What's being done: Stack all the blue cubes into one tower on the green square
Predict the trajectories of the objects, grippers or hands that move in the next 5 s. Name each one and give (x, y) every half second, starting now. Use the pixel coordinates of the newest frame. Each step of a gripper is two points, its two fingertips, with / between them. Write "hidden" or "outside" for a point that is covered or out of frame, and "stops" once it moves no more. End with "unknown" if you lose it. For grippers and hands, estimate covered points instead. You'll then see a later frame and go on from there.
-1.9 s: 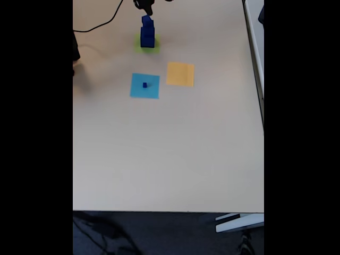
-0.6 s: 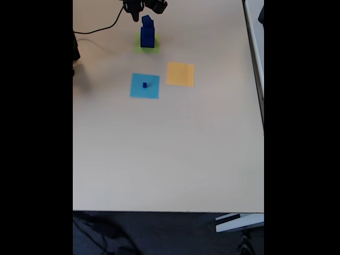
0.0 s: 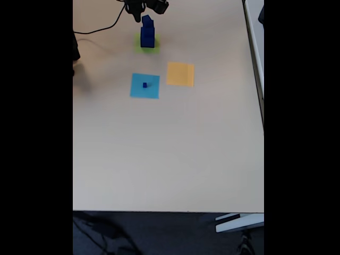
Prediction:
gripper: (140, 22)/(140, 22) (142, 22)/(142, 22) (142, 24)/(142, 24) (144, 21)/(144, 21) (145, 21)/(145, 21) (145, 21)/(145, 21) (145, 21)/(145, 21) (145, 14)/(145, 14) (166, 13)/(166, 13) stops

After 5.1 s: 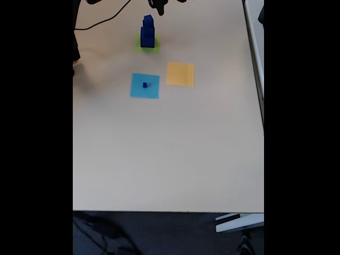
gripper: (163, 15)/(163, 15) (159, 23)/(159, 23) (160, 23)/(160, 23) (159, 23)/(159, 23) (158, 24)/(158, 24) (159, 24)/(159, 24) (155, 18)/(155, 18) (150, 18)/(150, 18) (146, 12)/(146, 12) (141, 12)/(141, 12) (138, 19)/(138, 19)

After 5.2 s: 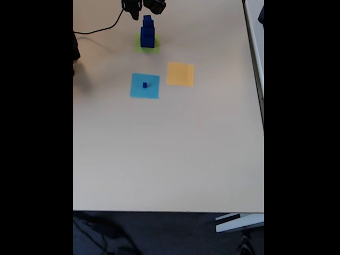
gripper: (139, 20)/(139, 20) (141, 21)/(141, 21) (142, 23)/(142, 23) (142, 23)/(142, 23) (142, 23)/(142, 23) (142, 23)/(142, 23) (144, 22)/(144, 22) (145, 21)/(145, 21) (145, 22)/(145, 22) (137, 20)/(137, 20) (145, 34)/(146, 35)

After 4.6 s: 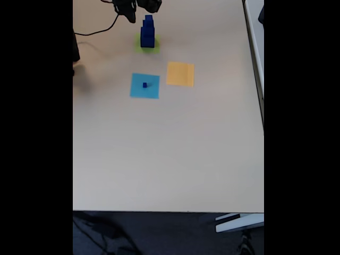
tiny blue cube: (145, 85) (145, 85) (145, 85) (145, 85) (145, 85) (145, 85) (145, 85) (145, 85) (144, 84) (142, 72) hidden
gripper: (136, 22)/(136, 22) (148, 38)/(148, 40) (146, 56)/(147, 60) (142, 73)/(142, 77) (145, 78)/(145, 83) (145, 79)/(145, 84) (144, 83)/(144, 87) (146, 85)/(146, 88) (146, 85)/(146, 86) (144, 70)/(144, 71) (138, 54)/(138, 55)

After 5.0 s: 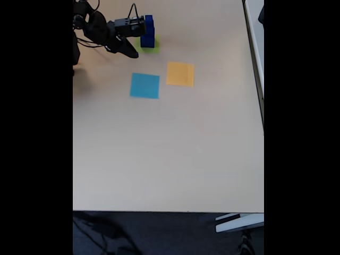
tiny blue cube: hidden hidden (143, 17) (148, 11) (147, 10) (149, 11) (152, 12) (151, 14) stops
gripper: (138, 55)/(138, 56) (142, 30)/(143, 31) (147, 19)/(147, 21) (151, 10)/(151, 12) (149, 10)/(149, 12) (151, 11)/(151, 12) (155, 11)/(155, 13) (153, 14)/(153, 16) stops

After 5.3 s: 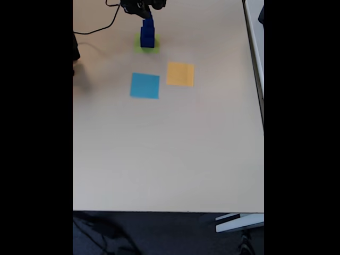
gripper: (152, 15)/(152, 17) (152, 16)/(152, 17) (152, 15)/(152, 17) (152, 16)/(152, 19) (154, 14)/(154, 18) (152, 4)/(154, 12) outside outside (102, 12)/(102, 12) (110, 24)/(110, 24) (118, 33)/(118, 33)

